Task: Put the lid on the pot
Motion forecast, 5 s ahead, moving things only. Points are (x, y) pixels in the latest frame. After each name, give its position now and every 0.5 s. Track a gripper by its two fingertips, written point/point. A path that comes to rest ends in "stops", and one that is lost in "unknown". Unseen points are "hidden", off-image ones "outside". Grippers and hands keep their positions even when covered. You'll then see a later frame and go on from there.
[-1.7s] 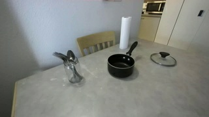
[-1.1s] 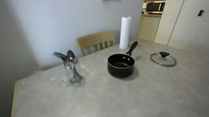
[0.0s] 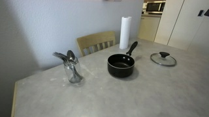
gripper: outside/(208, 16) outside/(207, 17) (201, 22)/(202, 28) (193, 27)/(195, 33) (191, 29)/(192, 35) (184, 36)/(185, 43) (178, 37)/(178, 43) (176, 41)/(176, 46) (174, 44)/(174, 49) (168, 48)/(166, 54) (164, 52)/(161, 56)

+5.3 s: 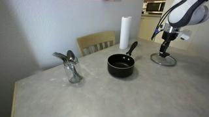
glass lid with black knob: (163, 59) (164, 59) (164, 56) (162, 50) (160, 44) (153, 43) (143, 46) (134, 49) (132, 49) stops
gripper: (163, 53)/(161, 56) (163, 54)/(162, 55) (163, 50)/(162, 52) (162, 42)/(161, 44) (160, 37)/(159, 39) (152, 36)/(151, 38) (139, 38)/(138, 41) (132, 42)/(130, 45) (129, 44)/(127, 47) (129, 42)/(127, 45) (128, 42)/(127, 45)

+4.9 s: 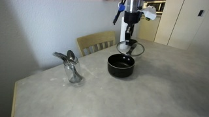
glass lid with black knob: (131, 48) (130, 48) (128, 49) (124, 51) (120, 55) (120, 57) (120, 58) (121, 59) stops
gripper: (128, 42)/(127, 45) (128, 42)/(127, 45) (127, 42)/(126, 45) (121, 45)/(120, 48) (118, 48)/(117, 51) (117, 50)/(115, 53) (117, 51)/(116, 54) (119, 52)/(117, 55) (120, 53)/(118, 56) (120, 53)/(118, 57) (120, 46)/(116, 54)

